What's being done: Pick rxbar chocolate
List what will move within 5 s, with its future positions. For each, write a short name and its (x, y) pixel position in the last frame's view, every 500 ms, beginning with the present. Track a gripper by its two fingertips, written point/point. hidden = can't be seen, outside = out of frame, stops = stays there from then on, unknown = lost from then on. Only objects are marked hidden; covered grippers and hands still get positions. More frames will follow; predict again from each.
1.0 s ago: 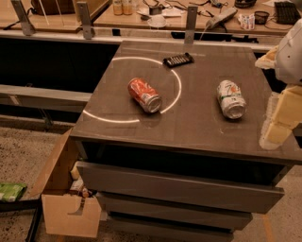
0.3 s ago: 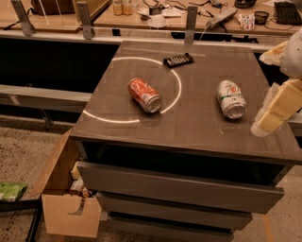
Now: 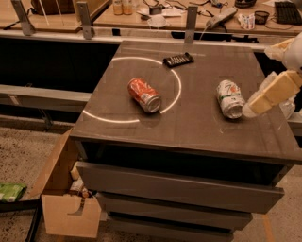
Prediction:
robot gripper: (248, 114)/(245, 109) (237, 99)/(235, 94) (229, 91)/(228, 86) (223, 86)/(222, 82) (216, 80)/(215, 76) (204, 74)/(203, 69) (193, 70)/(193, 67) (185, 67)/(185, 64) (178, 65)/(179, 62) (171, 67)/(172, 63) (167, 67)/(167, 60)

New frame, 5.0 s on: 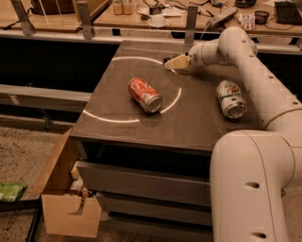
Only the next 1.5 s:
black rxbar chocolate bar: (178, 60) (175, 60) (179, 55) (187, 47)
robot gripper: (167, 67)/(167, 60) (168, 65)/(167, 59) (173, 59)/(173, 53) (182, 51)/(182, 46)

